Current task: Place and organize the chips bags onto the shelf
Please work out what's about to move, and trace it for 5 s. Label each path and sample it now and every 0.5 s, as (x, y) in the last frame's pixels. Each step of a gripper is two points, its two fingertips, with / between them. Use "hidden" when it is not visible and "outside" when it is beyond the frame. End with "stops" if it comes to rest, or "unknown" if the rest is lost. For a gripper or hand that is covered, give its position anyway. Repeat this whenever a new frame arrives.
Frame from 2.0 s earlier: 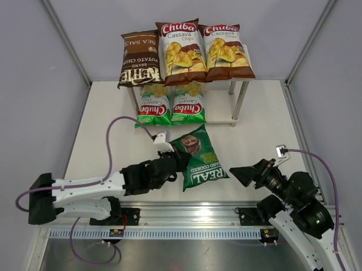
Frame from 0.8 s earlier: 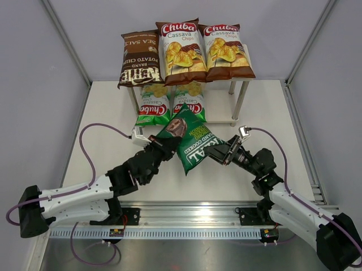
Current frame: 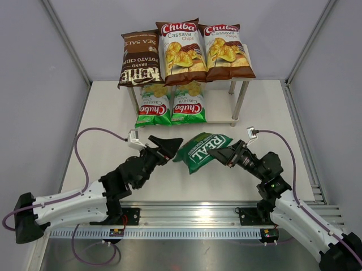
dark green REAL chips bag: (203, 151) (204, 162) (206, 162) (208, 157) (211, 153) (213, 151) (213, 149) (214, 149) (220, 152) (226, 152) (226, 148)
robot's left gripper: (171, 145)/(181, 138) (165, 152)/(176, 146) (181, 163)/(194, 162) (174, 163)/(185, 164) (184, 168)/(194, 183) (191, 156)/(209, 171) (201, 160)/(207, 164) (204, 160)/(204, 160) (208, 159)/(208, 159) (210, 158)/(211, 158) (186, 153)/(204, 164)
robot's right gripper: (208, 150)/(210, 150) (209, 152)/(209, 152) (213, 152)/(213, 152) (216, 146)/(216, 146) (219, 138)/(219, 138) (221, 137)/(221, 137) (221, 139)/(221, 139) (221, 137)/(231, 139) (221, 145)/(237, 149) (225, 155)/(233, 157) (226, 155)/(232, 156)

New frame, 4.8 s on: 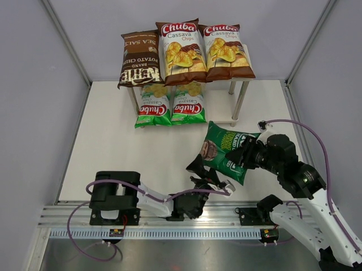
dark green REAL chips bag: (228, 151) (224, 140) (220, 115) (220, 104) (218, 97) (218, 93) (218, 95) (218, 98) (218, 99) stops
robot's left gripper: (201, 155)/(213, 165) (172, 149)/(193, 156) (145, 155)/(165, 154) (130, 148)/(152, 152) (126, 152)/(147, 158) (127, 153)/(148, 160) stops
robot's right gripper: (227, 155)/(233, 156) (223, 144)/(229, 145) (220, 117)/(225, 120) (221, 104)/(223, 108) (216, 96)/(218, 100) (215, 90)/(216, 95) (217, 95)/(218, 100) (217, 99)/(217, 104) (219, 100)/(219, 110) (219, 103)/(220, 114) (220, 114)/(221, 119)

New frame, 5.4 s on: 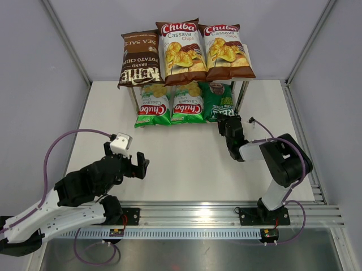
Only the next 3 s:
robot's left gripper: (127, 153)/(148, 160) (105, 153)/(128, 150) (94, 153)/(116, 145) (92, 147)/(114, 139) (93, 147)/(116, 142) (99, 148)/(121, 146) (99, 148)/(120, 146)
robot's right gripper: (218, 114)/(219, 119) (218, 115)/(220, 123) (222, 114)/(227, 125) (239, 123)/(257, 129) (256, 142)/(278, 145) (264, 146)/(287, 148) (264, 146)/(287, 148)

